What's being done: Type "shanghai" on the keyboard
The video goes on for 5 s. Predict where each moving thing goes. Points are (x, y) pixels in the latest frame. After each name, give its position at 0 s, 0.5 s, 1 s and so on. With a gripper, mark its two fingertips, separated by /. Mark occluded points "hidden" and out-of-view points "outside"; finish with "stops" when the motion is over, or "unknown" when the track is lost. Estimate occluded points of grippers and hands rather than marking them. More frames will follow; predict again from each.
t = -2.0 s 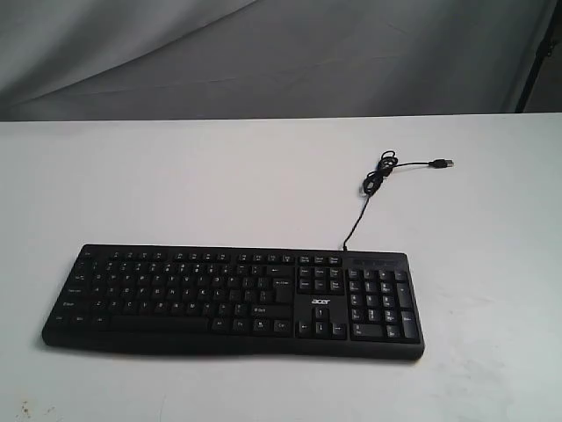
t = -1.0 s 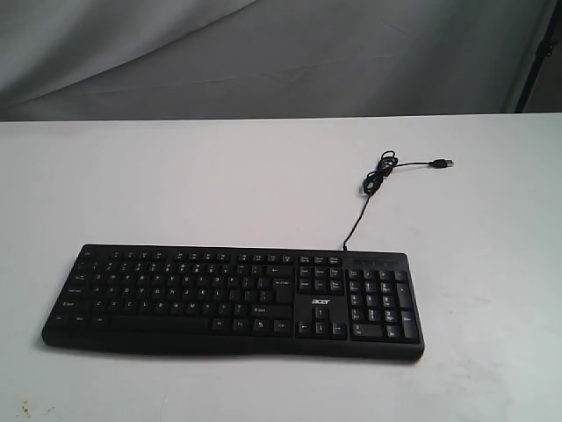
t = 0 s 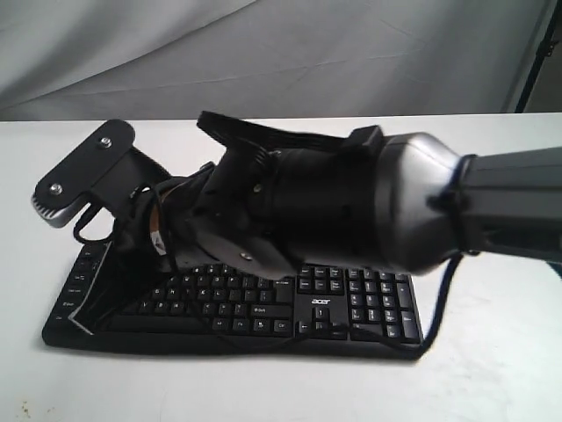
robot's right gripper: (124, 243)/(124, 243) (101, 244)/(101, 244) (95, 275)/(95, 275) (97, 274)/(97, 274) (107, 277)/(107, 277) (107, 277)/(107, 277) (104, 284)/(104, 284) (106, 287)/(106, 287) (107, 287)/(107, 287) (102, 273)/(102, 273) (164, 262)/(164, 262)

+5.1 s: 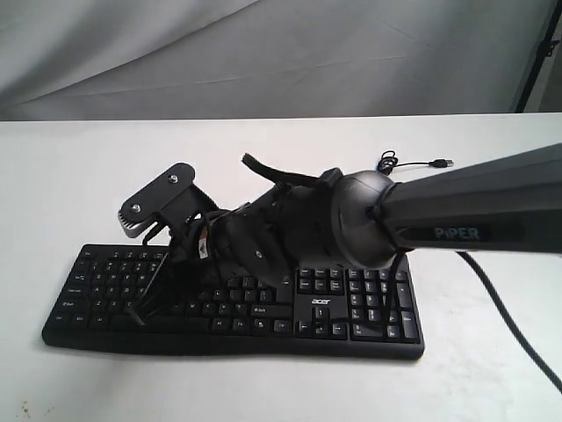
robot's right gripper: (169, 265)/(169, 265) (171, 275)/(171, 275) (161, 278)/(161, 278) (163, 277)/(163, 277) (166, 283)/(166, 283) (165, 283)/(165, 283) (129, 249)/(129, 249) (85, 281)/(85, 281) stops

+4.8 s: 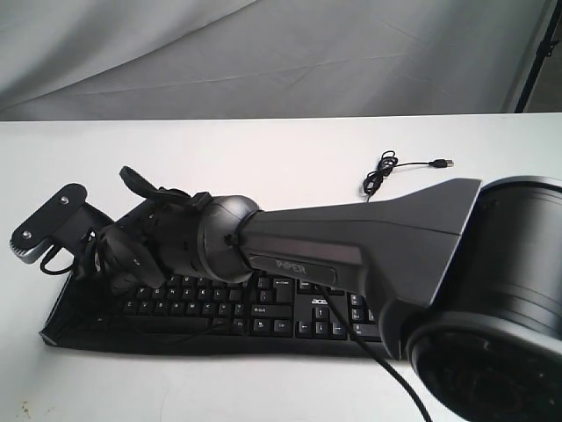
robot's right gripper: (85, 283)/(85, 283) (85, 283)/(85, 283) (82, 279)/(82, 279) (82, 278)/(82, 278) (84, 281)/(84, 281) (92, 282)/(92, 282) (92, 283)/(92, 283) (137, 255)/(137, 255) (165, 283)/(165, 283) (165, 300)/(165, 300) (169, 296)/(169, 296)

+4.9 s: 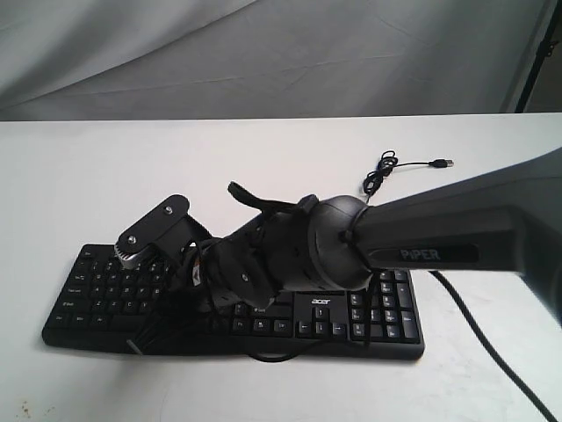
robot's right gripper: (169, 296)/(169, 296) (171, 300)/(171, 300) (156, 281)/(156, 281) (152, 281)/(152, 281) (153, 285)/(153, 285) (150, 282)/(150, 282) (150, 285)/(150, 285) (156, 275)/(156, 275) (163, 277)/(163, 277) (165, 283)/(165, 283) (166, 286)/(166, 286)

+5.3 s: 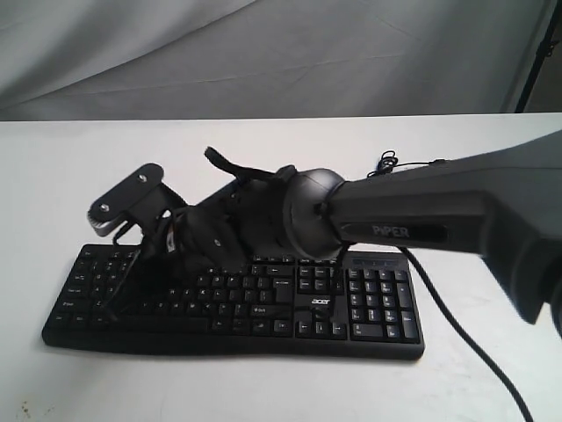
robot's right gripper: (148, 267)/(148, 267) (83, 280)/(83, 280) (82, 281)/(82, 281) (88, 276)/(88, 276) (91, 282)/(91, 282) (91, 281)/(91, 281) (151, 258)/(151, 258) (212, 259)/(212, 259) (200, 267)/(200, 267) (200, 271)/(200, 271) (203, 237)/(203, 237)

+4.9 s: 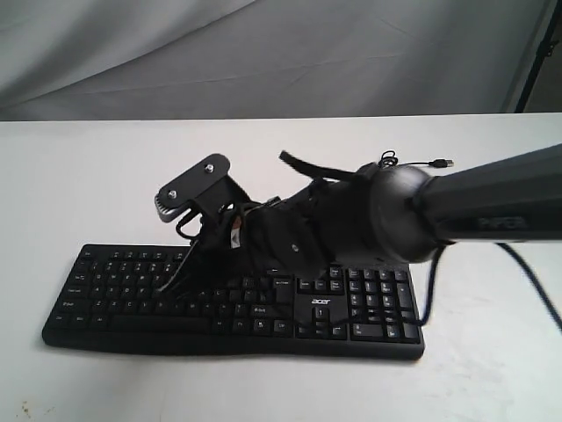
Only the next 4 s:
robot's right gripper: (198, 250)/(198, 250) (281, 258)/(281, 258) (295, 271)/(295, 271) (383, 238)/(383, 238) outside outside outside stops

